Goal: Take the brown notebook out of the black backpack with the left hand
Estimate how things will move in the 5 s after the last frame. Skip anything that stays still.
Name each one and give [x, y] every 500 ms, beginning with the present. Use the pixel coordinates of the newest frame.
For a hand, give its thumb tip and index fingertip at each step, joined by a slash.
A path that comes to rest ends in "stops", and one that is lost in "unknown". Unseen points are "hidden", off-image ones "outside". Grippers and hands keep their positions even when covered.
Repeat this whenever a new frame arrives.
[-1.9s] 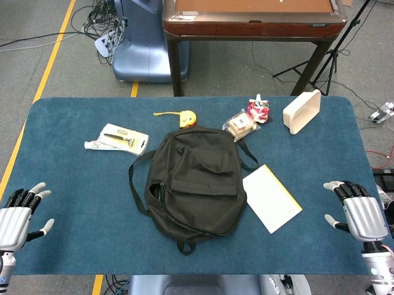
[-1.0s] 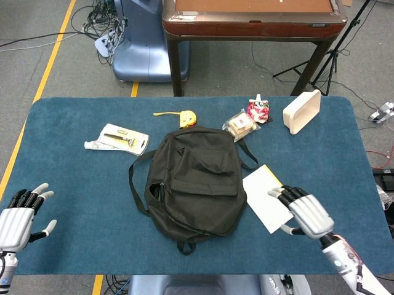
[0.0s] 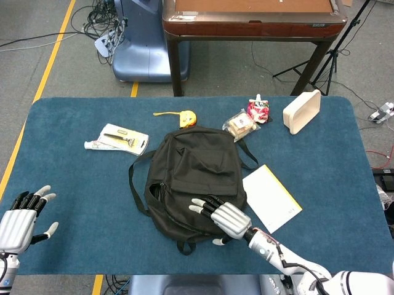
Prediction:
left robot hand: [57, 223]/[55, 195] [58, 223]/[57, 196] [59, 224]/[57, 196] [59, 225]/[58, 197] [59, 226]/[57, 198] [57, 226]/[56, 199] [72, 217]/[73, 193] [107, 212]/[111, 194] [153, 221]/[161, 208] [176, 218]/[185, 206] [177, 206]/[188, 190]
right robot hand: [214, 242]/[190, 207] [205, 236]/[182, 202] [210, 225]/[190, 187] [212, 217]/[194, 179] [211, 221]/[188, 185] [206, 207]/[196, 194] [205, 185]/[202, 174] [206, 166]/[204, 153] [204, 155]/[204, 143] [203, 150]/[202, 138] [204, 149]/[203, 137]

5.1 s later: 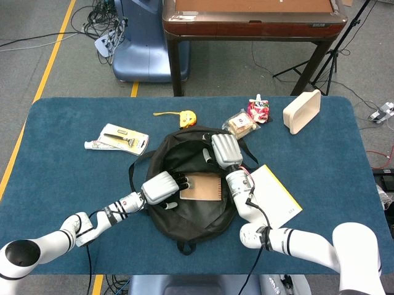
brown spiral notebook: [201, 178] [201, 178] [201, 178] [201, 177] [203, 175] [203, 172] [204, 173] [203, 179] [197, 185] [180, 186] [163, 181]
left robot hand: [177, 204]/[188, 186] [179, 200]/[193, 185] [180, 201]/[195, 187] [182, 200]/[197, 185] [185, 197]/[197, 181] [186, 189]/[195, 177] [187, 187]/[194, 179] [188, 192]/[193, 183] [181, 193]/[185, 184] [161, 183]/[168, 175] [143, 173]/[150, 164]
right robot hand: [204, 149]/[204, 137] [204, 151]/[203, 139] [205, 151]/[203, 141] [206, 151]/[205, 141] [206, 150]/[204, 140] [206, 150]/[205, 139] [206, 149]/[205, 138] [208, 149]/[207, 138] [208, 152]/[207, 140] [203, 176]/[195, 146] [202, 194]/[189, 156]

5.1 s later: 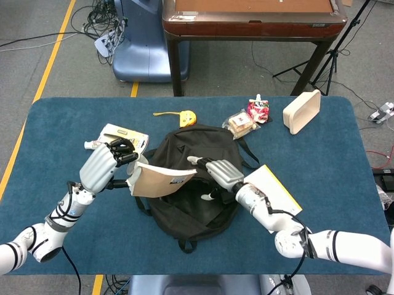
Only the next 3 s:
brown spiral notebook: [160, 180] [147, 170] [143, 151] [150, 157] [161, 171] stops
left robot hand: [139, 171]/[146, 162] [125, 157]/[131, 149] [128, 140]/[133, 132] [141, 155]/[146, 139] [143, 180]/[148, 153] [83, 175]/[81, 146] [44, 190]/[37, 163]
right robot hand: [202, 197]/[188, 159] [212, 215]/[195, 176] [232, 211]/[218, 169] [251, 197]/[241, 153] [269, 190]/[262, 145] [299, 192]/[297, 151] [319, 199]/[318, 166]

